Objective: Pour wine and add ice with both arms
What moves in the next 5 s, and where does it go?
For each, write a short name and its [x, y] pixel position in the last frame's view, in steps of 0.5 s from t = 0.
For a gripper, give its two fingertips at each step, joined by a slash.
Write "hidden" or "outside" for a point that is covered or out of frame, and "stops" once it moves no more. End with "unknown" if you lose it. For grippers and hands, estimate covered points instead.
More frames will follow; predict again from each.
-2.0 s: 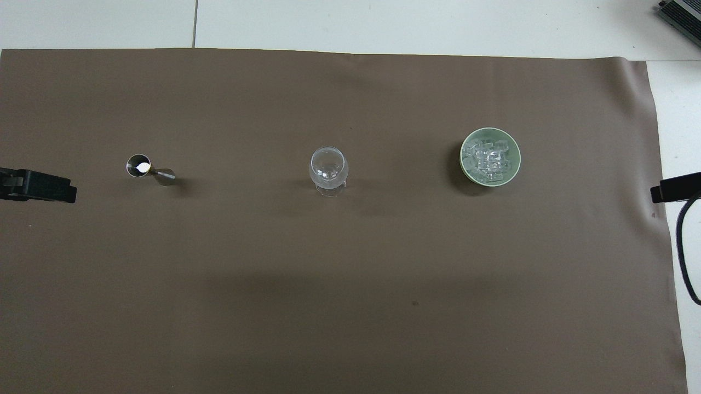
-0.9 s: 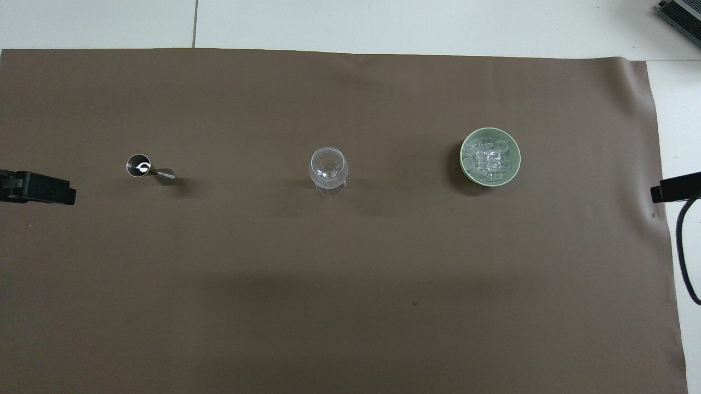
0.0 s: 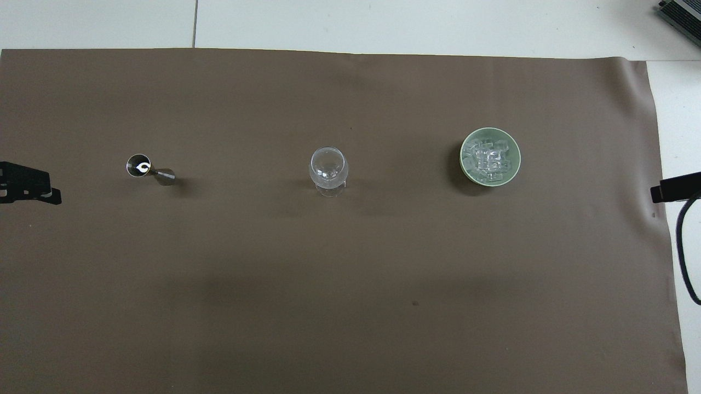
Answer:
robot's left gripper: [52, 197]/outside [48, 182]/[7, 218] [48, 176]/[23, 222] [52, 183]/[39, 230] [55, 182]/[55, 227] [58, 173]/[68, 216] [72, 177]/[85, 216] [98, 183]/[112, 219] [117, 176]/[133, 211] [124, 169]/[143, 203] [134, 163]/[154, 195]

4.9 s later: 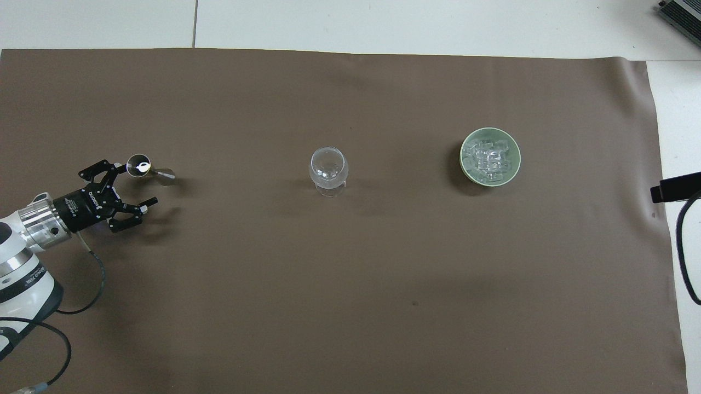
robot's left gripper: [133, 163]/[153, 196] [143, 161]/[163, 193] [145, 158]/[166, 189] [152, 161]/[167, 182] [154, 161]/[167, 181] [155, 162]/[166, 179] [155, 163]/[165, 177] [158, 165]/[163, 173] [158, 165]/[163, 173] [157, 161]/[162, 169] [154, 148]/[160, 156]

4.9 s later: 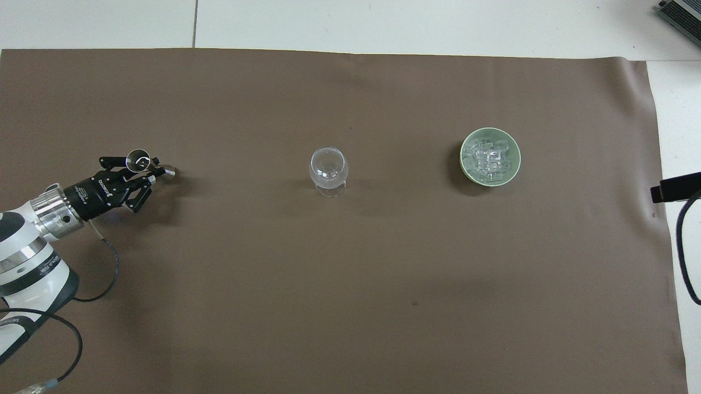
metal jigger: [150, 166] [163, 154] [178, 144] [204, 144] [234, 146] [268, 156] [280, 159] [287, 159] [291, 150] [290, 140] [291, 141]
robot's left gripper: [153, 152]/[158, 160] [167, 141]/[172, 149] [181, 138]/[186, 147] [213, 138]/[218, 147] [241, 141]/[246, 151] [270, 150]/[274, 161] [280, 153]/[285, 164] [285, 153]/[290, 163] [289, 145]/[295, 155] [288, 134]/[294, 144] [289, 133]/[294, 143]

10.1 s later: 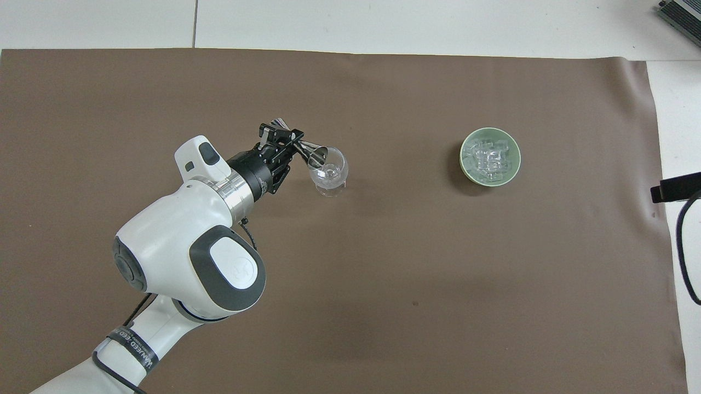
metal jigger: [300, 144] [300, 143] [301, 140] [299, 137] [295, 134] stops
robot's left gripper: [298, 129]/[297, 138] [300, 127]/[298, 137] [301, 126]/[299, 135] [298, 122]/[296, 131] [295, 118]/[293, 127] stops
robot's right gripper: outside/[658, 194] outside/[658, 194] outside/[658, 194] outside/[657, 189] [653, 172]/[594, 169] [602, 166]/[551, 162] [582, 167]/[535, 163] [558, 158]/[514, 154] [526, 153]/[486, 149] [518, 154]/[479, 150] [513, 154]/[479, 150]

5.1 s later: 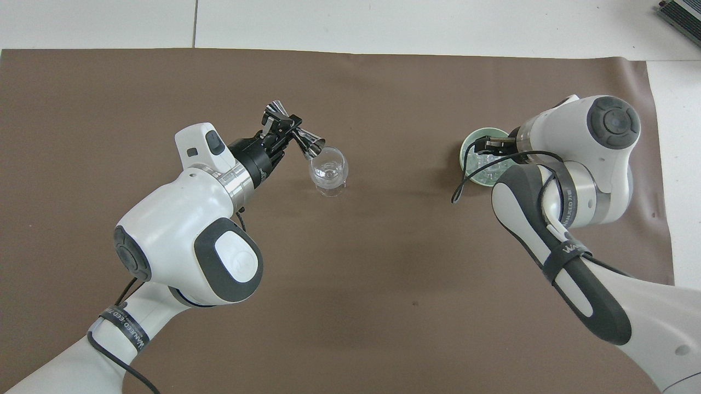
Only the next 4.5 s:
metal jigger: [295, 130] [296, 129] [296, 129] [296, 129] [297, 130] [300, 134] [294, 130] [282, 126] [264, 132] [221, 142]
robot's left gripper: [296, 115]/[294, 123] [297, 115]/[294, 123] [297, 115]/[294, 123] [297, 115]/[294, 124] [297, 115]/[294, 124] [304, 121]/[302, 130] [295, 115]/[293, 125] [280, 111]/[279, 122] [260, 125]/[261, 136] [217, 139]/[218, 151]
robot's right gripper: [509, 154]/[479, 150] [500, 153]/[480, 151] [498, 153]/[482, 151] [496, 153]/[484, 151] [496, 153]/[484, 151] [495, 153]/[484, 151] [495, 153]/[484, 151] [498, 149]/[487, 147] [510, 130]/[498, 129] [475, 119]/[463, 114]

